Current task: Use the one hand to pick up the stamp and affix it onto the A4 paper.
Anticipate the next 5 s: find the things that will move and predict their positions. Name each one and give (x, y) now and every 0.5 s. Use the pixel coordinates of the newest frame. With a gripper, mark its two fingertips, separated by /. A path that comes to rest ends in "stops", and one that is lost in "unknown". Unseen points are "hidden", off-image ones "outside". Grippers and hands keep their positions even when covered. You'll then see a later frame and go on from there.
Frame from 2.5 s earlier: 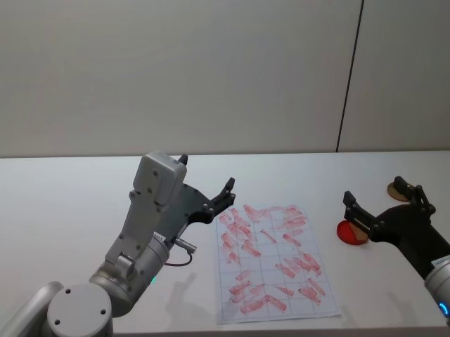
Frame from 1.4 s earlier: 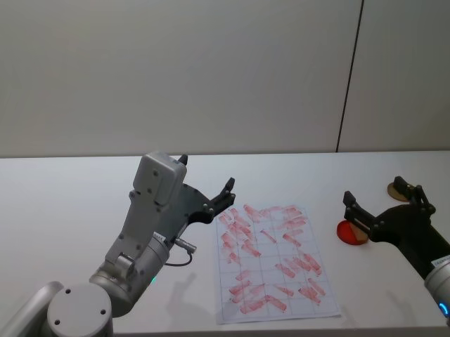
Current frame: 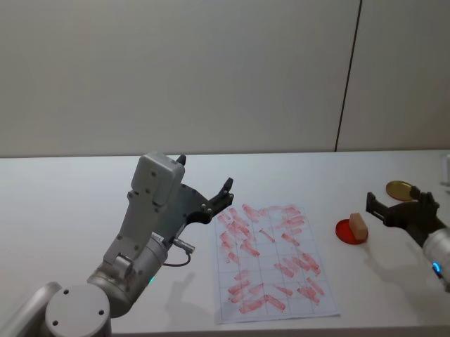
wooden stamp: (358, 227) (358, 227) (358, 227) (359, 227) (360, 227) (359, 227) (359, 230) (358, 229) (352, 202) (335, 186) (300, 205)
robot's right gripper: (366, 204)/(406, 197) (353, 210)/(391, 204) (342, 215)/(379, 209) (341, 222)/(377, 217) (349, 228)/(369, 226) (354, 232)/(362, 231) (354, 235)/(363, 234) (354, 235)/(362, 234) (350, 209)/(358, 208) (330, 191)/(339, 189) (293, 213)/(301, 210)

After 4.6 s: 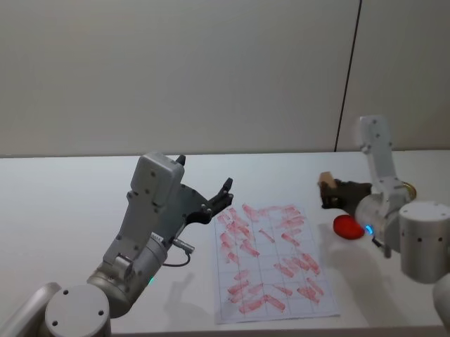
wooden stamp: (328, 187) (293, 210) (280, 234) (276, 245) (274, 247) (275, 247) (276, 246) (275, 239) (279, 202) (309, 169) (345, 168)
A4 paper with red marks: (269, 259) (269, 259) (271, 259) (271, 258) (269, 259) (269, 259) (268, 257) (267, 250) stops
robot's right gripper: (322, 194)/(331, 192) (288, 218)/(296, 215) (275, 242)/(283, 238) (272, 253)/(279, 249) (271, 256)/(278, 252) (273, 258)/(280, 255) (274, 260)/(281, 257) (271, 252)/(279, 250) (270, 208)/(278, 205) (301, 177)/(310, 175) (347, 175)/(356, 173)

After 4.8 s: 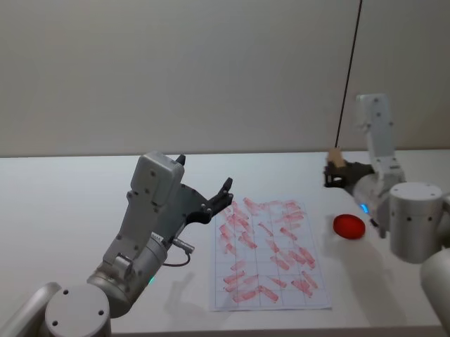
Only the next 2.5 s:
wooden stamp: (336, 164) (359, 175) (368, 191) (360, 207) (358, 213) (357, 219)
robot's right gripper: (330, 173)/(339, 172) (364, 181)/(373, 180) (360, 201)/(369, 200) (351, 219)/(359, 218) (340, 222)/(360, 219) (332, 203)/(369, 198)

